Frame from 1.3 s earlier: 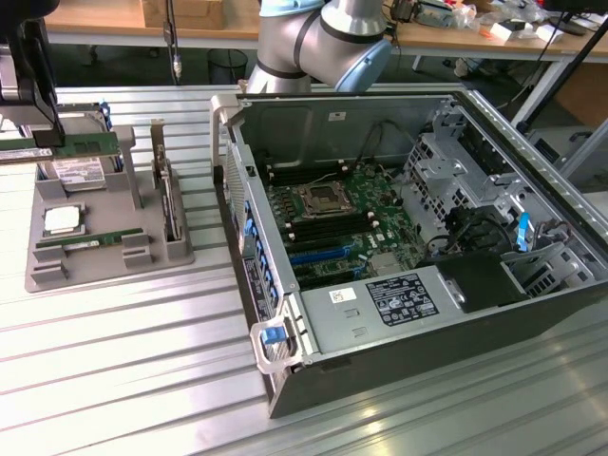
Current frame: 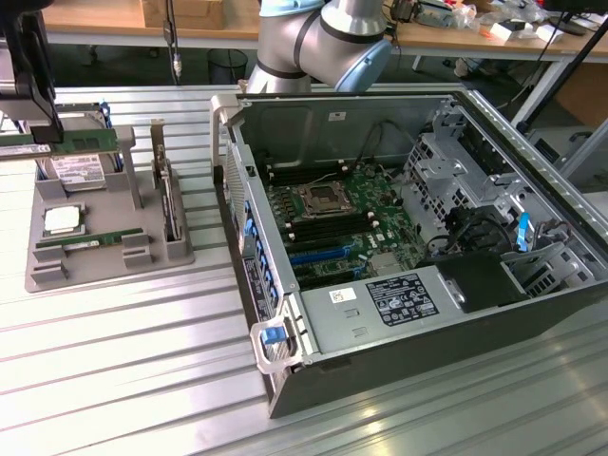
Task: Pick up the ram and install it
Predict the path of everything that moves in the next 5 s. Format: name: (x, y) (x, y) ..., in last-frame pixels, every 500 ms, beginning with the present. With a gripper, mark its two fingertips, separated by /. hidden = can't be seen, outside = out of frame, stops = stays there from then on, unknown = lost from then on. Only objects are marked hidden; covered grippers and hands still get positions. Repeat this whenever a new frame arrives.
green RAM stick: (38, 146) (37, 144) (36, 142) (35, 139) (34, 137) (33, 135) (32, 133) (32, 132) (31, 131) (36, 131) (46, 131)
gripper: (51, 138)/(51, 139) (50, 135)/(50, 137) (49, 134)/(49, 135) (48, 132)/(48, 133) (47, 129)/(47, 131) (47, 128)/(47, 129) (46, 126)/(46, 128) (45, 124)/(45, 126) (45, 124)/(45, 125) (49, 124)/(49, 125) (58, 123)/(58, 125)

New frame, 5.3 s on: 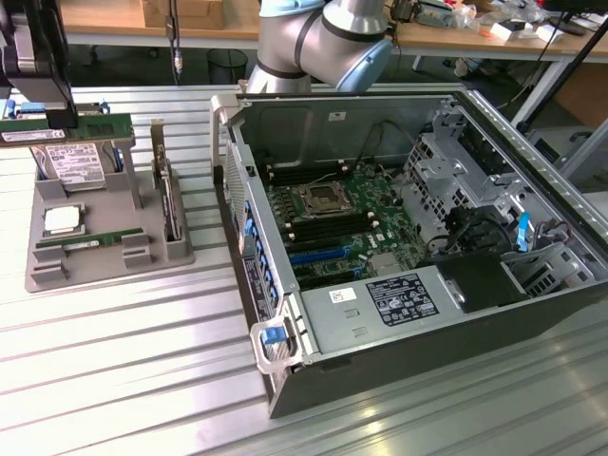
green RAM stick: (52, 130) (58, 130) (63, 130) (69, 129) (75, 129) (79, 129) (83, 129) (87, 129) (91, 128) (96, 128) (101, 128)
gripper: (64, 123)/(64, 125) (73, 123)/(73, 124) (79, 122)/(79, 124) (84, 122)/(84, 124) (89, 122)/(89, 123) (92, 122)/(92, 123) (98, 122)/(98, 123) (102, 121)/(102, 123) (106, 121)/(106, 123) (110, 121)/(110, 123) (114, 121)/(114, 122)

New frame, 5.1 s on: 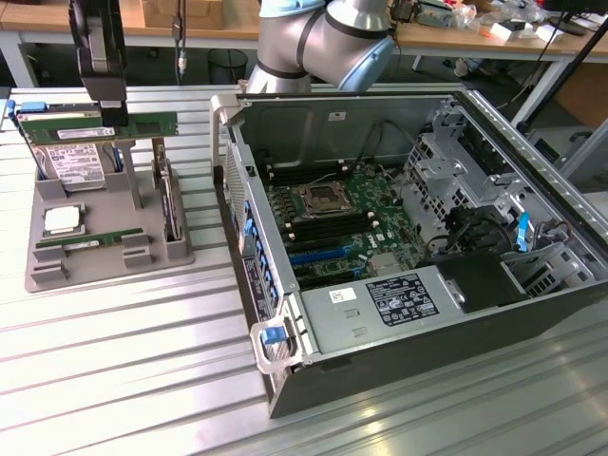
green RAM stick: (102, 128) (106, 128) (110, 128) (113, 128) (116, 127) (119, 127) (123, 127) (128, 127) (134, 127) (139, 127) (144, 126)
gripper: (115, 121)/(116, 122) (120, 121)/(120, 122) (123, 120)/(123, 122) (127, 120)/(127, 122) (130, 120)/(130, 122) (132, 120)/(132, 122) (136, 120)/(136, 121) (141, 120)/(141, 121) (146, 120)/(146, 121) (152, 119)/(152, 121) (157, 119)/(157, 120)

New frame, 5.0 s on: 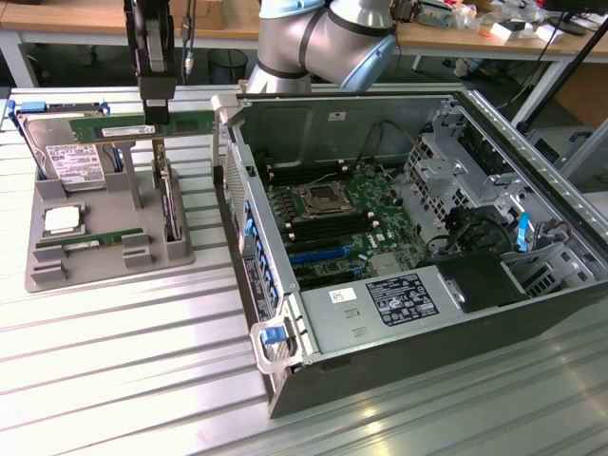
green RAM stick: (144, 126) (150, 126) (155, 126) (160, 126) (165, 126) (170, 126) (175, 125) (180, 125) (184, 125) (190, 125) (195, 125)
gripper: (157, 119)/(157, 120) (161, 119)/(162, 120) (167, 119)/(168, 120) (172, 118)/(173, 120) (178, 118)/(178, 120) (183, 118)/(183, 119) (188, 118)/(189, 119) (192, 118)/(192, 119) (197, 117)/(198, 119) (201, 117)/(202, 119) (207, 117)/(207, 118)

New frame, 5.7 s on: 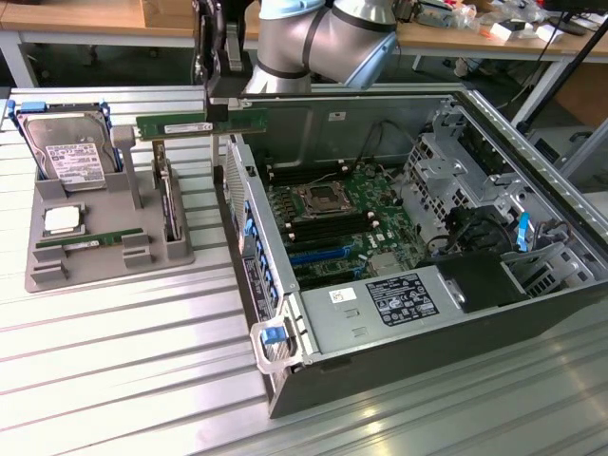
green RAM stick: (203, 124) (207, 124) (212, 124) (218, 123) (221, 123) (224, 123) (228, 123) (231, 123) (234, 123) (237, 123) (241, 123)
gripper: (215, 117)/(215, 118) (220, 116)/(220, 118) (224, 116)/(224, 118) (228, 116)/(228, 117) (231, 116)/(232, 117) (234, 116)/(235, 117) (240, 116)/(240, 117) (242, 115)/(242, 117) (245, 115)/(246, 117) (247, 115)/(248, 117) (250, 115)/(251, 116)

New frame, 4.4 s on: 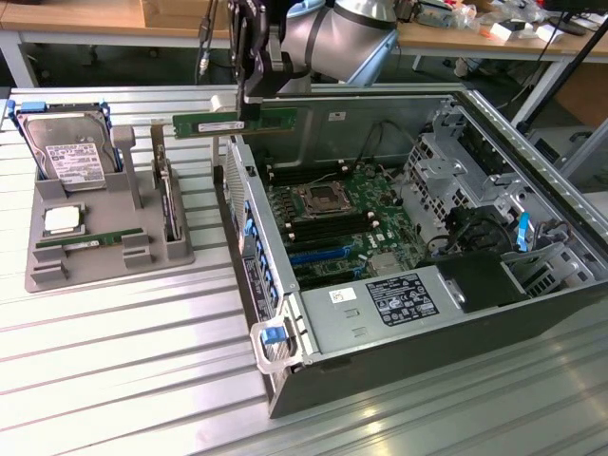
green RAM stick: (236, 123) (240, 123) (245, 123) (249, 123) (254, 123) (258, 122) (263, 122) (267, 122) (271, 122) (276, 122) (281, 122)
gripper: (247, 115)/(247, 117) (250, 115)/(250, 117) (255, 115)/(256, 116) (259, 115)/(260, 116) (263, 115)/(264, 116) (268, 114)/(269, 116) (271, 114)/(271, 116) (276, 114)/(276, 115) (281, 114)/(282, 115) (286, 114)/(286, 115) (290, 114)/(291, 115)

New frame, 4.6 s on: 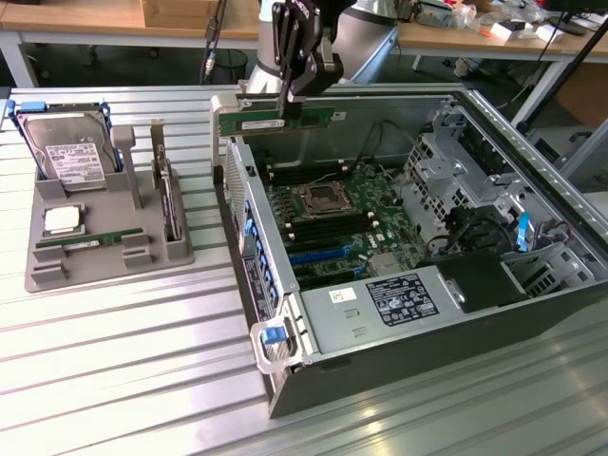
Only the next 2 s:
green RAM stick: (276, 122) (282, 122) (288, 122) (294, 122) (300, 122)
gripper: (287, 114)/(287, 115) (291, 114)/(292, 115) (297, 113)/(298, 115) (305, 113)/(306, 114) (312, 113)/(313, 114)

